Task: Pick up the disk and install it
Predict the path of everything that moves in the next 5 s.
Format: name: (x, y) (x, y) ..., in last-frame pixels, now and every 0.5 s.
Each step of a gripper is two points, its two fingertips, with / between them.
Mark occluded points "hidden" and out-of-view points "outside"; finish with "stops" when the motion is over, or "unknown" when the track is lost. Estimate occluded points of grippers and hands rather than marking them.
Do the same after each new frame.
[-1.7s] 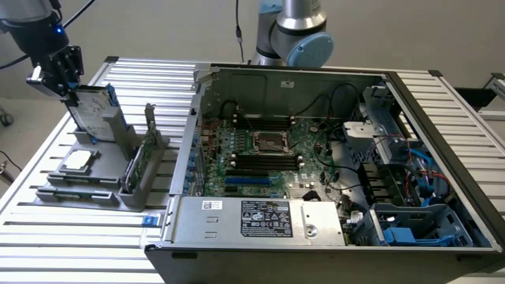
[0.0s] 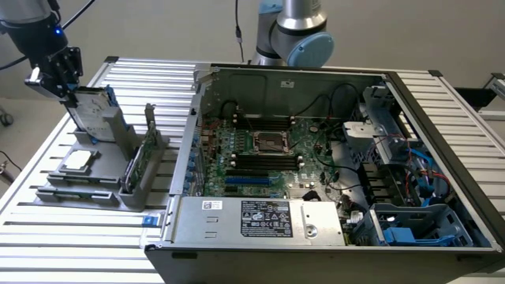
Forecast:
hard drive in blue caddy: (96, 114) (96, 114) (96, 114) (96, 114) (96, 114) (95, 113) (93, 107) (91, 101) (88, 92) (88, 82) (91, 72)
gripper: (80, 102)/(75, 109) (80, 102)/(75, 109) (80, 102)/(75, 109) (80, 102)/(75, 109) (80, 102)/(75, 109) (79, 99)/(74, 106) (78, 94)/(72, 101) (75, 86)/(69, 93) (70, 77)/(64, 84) (67, 67)/(61, 74) (71, 58)/(65, 64)

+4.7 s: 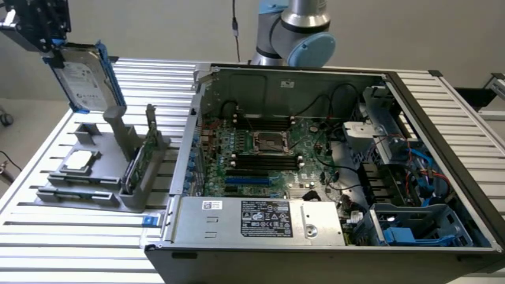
hard drive in blue caddy: (88, 78) (93, 69) (100, 61) (109, 55) (118, 51) (129, 47) (140, 44) (152, 42) (164, 41) (177, 44) (189, 47)
gripper: (68, 64)/(62, 70) (74, 54)/(67, 60) (80, 44)/(74, 51) (89, 38)/(82, 45) (98, 34)/(92, 40) (109, 30)/(103, 37) (120, 26)/(114, 33) (131, 21)/(126, 28) (144, 21)/(139, 28) (157, 25)/(152, 32) (169, 28)/(165, 36)

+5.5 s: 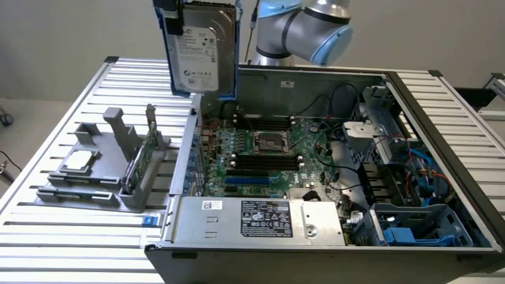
hard drive in blue caddy: (201, 50) (213, 54) (225, 59) (237, 63) (249, 68) (264, 72) (279, 76) (294, 80) (309, 86) (324, 91) (338, 95)
gripper: (181, 32)/(177, 39) (194, 36)/(191, 44) (205, 40)/(202, 48) (215, 45)/(213, 53) (226, 49)/(224, 58) (240, 53)/(238, 61) (254, 56)/(254, 65) (269, 61)/(269, 70) (283, 65)/(283, 75) (298, 70)/(299, 80) (310, 74)/(312, 85)

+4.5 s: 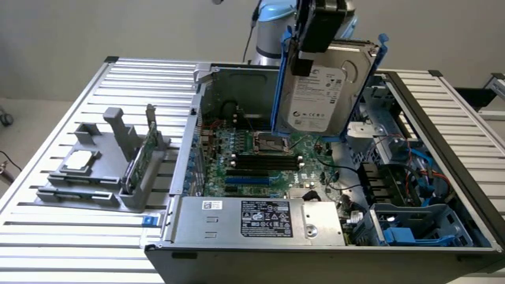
hard drive in blue caddy: (324, 91) (338, 95) (345, 100) (352, 107) (361, 119) (374, 128) (387, 138) (402, 147) (415, 155) (428, 160) (439, 165)
gripper: (298, 70)/(299, 80) (310, 74)/(312, 85) (316, 78)/(318, 89) (323, 87)/(325, 99) (331, 98)/(334, 111) (340, 107)/(345, 121) (353, 117)/(357, 131) (367, 126)/(373, 142) (382, 133)/(389, 149) (398, 139)/(405, 156) (412, 143)/(421, 161)

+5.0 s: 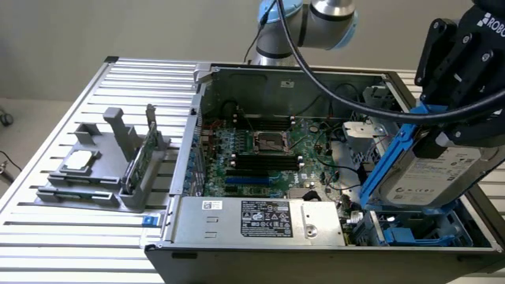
hard drive in blue caddy: (439, 165) (444, 168) (450, 171) (453, 174) (452, 178) (455, 182) (456, 185) stops
gripper: (412, 143)/(421, 161) (426, 146)/(436, 164) (433, 150)/(443, 168) (433, 152)/(443, 170) (433, 156)/(443, 174) (437, 160)/(448, 178) (437, 162)/(448, 180) (435, 163)/(446, 182) (436, 165)/(447, 183) stops

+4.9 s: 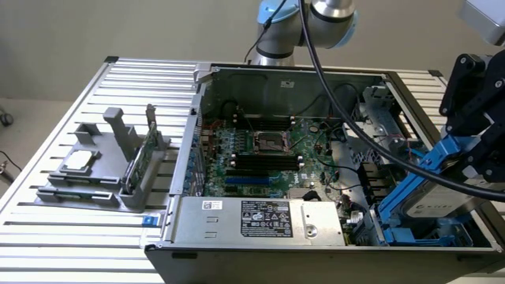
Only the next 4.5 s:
gripper: (435, 167)/(446, 186) (435, 171)/(446, 190) (434, 171)/(444, 190) (433, 171)/(442, 190) (431, 171)/(441, 190) (431, 171)/(440, 190) (431, 173)/(441, 192) (429, 174)/(439, 193) (429, 174)/(439, 193) (434, 171)/(444, 190)

